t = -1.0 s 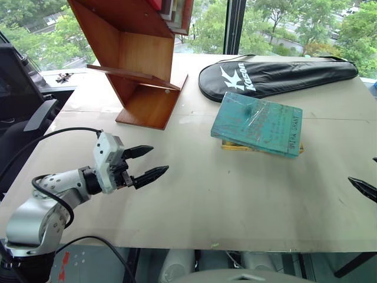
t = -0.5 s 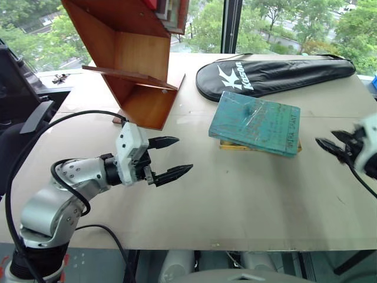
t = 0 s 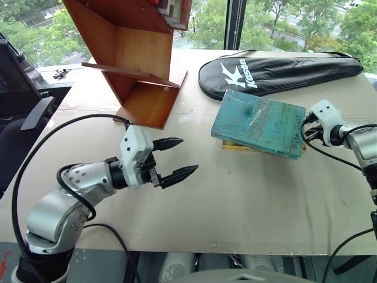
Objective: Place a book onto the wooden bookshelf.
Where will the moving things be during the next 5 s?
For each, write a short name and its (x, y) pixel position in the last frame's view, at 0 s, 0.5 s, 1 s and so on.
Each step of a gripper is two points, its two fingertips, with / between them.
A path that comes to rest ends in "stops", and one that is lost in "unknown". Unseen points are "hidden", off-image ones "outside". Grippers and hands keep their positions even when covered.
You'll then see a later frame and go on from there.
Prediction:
teal book: (261, 123) (250, 124) (243, 124) (237, 124) (235, 125) (229, 127) (231, 127) (236, 128) (231, 125) (198, 79) (161, 36)
yellow paperback book: (263, 129) (251, 130) (243, 131) (239, 131) (239, 131) (241, 131) (242, 132) (248, 133) (247, 133) (244, 133) (244, 133)
left gripper: (183, 140)/(199, 166) (179, 143)/(194, 168) (175, 145)/(190, 169) (174, 145)/(190, 169) (170, 143)/(187, 168) (178, 143)/(188, 160) (199, 137)/(195, 142) (216, 130)/(211, 142) (216, 136)/(213, 140) (176, 94)/(172, 99) (140, 38)/(137, 45)
right gripper: (299, 130)/(298, 133) (274, 154)/(272, 157) (261, 170)/(259, 173) (277, 100)/(276, 103) (258, 107)/(256, 110) (272, 120)/(268, 132) (311, 136)/(300, 169) (310, 137)/(295, 170) (314, 131)/(296, 163) (330, 96)/(312, 126) (335, 78)/(320, 108)

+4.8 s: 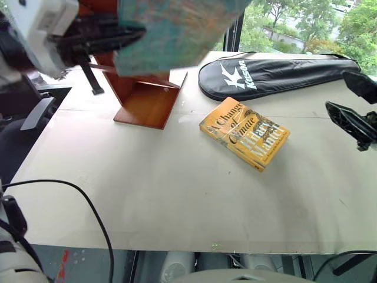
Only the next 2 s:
teal book: (176, 21) (140, 59) (133, 62) (125, 65) (123, 67)
left gripper: (147, 29)/(141, 35) (131, 50)/(130, 60) (151, 87)/(156, 102) (171, 124)/(183, 143) (164, 159)/(180, 175)
right gripper: (342, 73)/(326, 103) (325, 86)/(311, 116) (321, 104)/(308, 131) (318, 121)/(304, 145) (325, 146)/(310, 167)

